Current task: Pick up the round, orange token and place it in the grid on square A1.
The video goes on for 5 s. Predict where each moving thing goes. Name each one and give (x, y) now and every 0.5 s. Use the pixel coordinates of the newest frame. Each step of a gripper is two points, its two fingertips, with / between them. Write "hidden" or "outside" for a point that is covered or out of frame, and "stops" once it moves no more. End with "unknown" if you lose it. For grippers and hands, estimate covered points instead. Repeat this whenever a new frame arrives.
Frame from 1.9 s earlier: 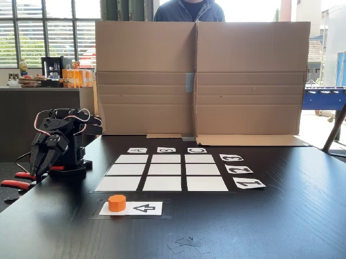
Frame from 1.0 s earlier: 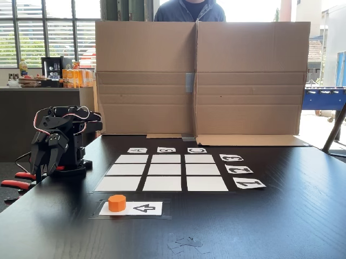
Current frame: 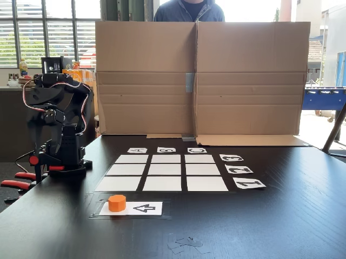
orange token: (117, 203) (117, 203) (117, 203) (117, 203) (117, 203) (117, 203) (117, 203) (117, 203) (117, 203) (115, 203) (115, 186)
black robot gripper: (37, 153)/(55, 155) (49, 160)/(72, 159) (65, 168)/(90, 165) (88, 180)/(113, 176) (97, 191)/(126, 186) (103, 201)/(132, 194) (104, 204)/(134, 197) (106, 207)/(135, 201) (106, 209)/(130, 205) (106, 210)/(126, 206) (106, 192)/(126, 188)

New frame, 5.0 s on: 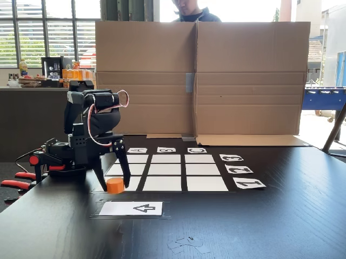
orange token: (115, 186) (115, 157) (115, 147) (112, 160) (112, 169) (114, 177) (116, 179) stops
black robot gripper: (106, 192)/(126, 188) (106, 163)/(125, 159) (107, 153)/(125, 148) (104, 165)/(121, 162) (105, 174)/(121, 171) (107, 182)/(123, 178) (109, 184)/(125, 181) (110, 177)/(128, 172) (110, 168)/(131, 162) (111, 159)/(135, 151) (90, 133)/(116, 125)

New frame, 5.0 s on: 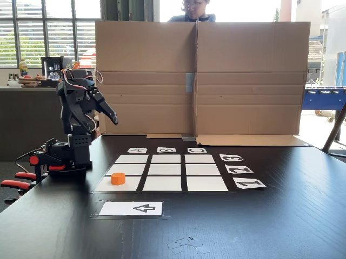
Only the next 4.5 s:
black robot gripper: (90, 133)/(116, 125) (72, 133)/(95, 129) (57, 140)/(76, 139) (46, 159)/(60, 156) (40, 173)/(51, 170) (36, 176)/(46, 175) stops

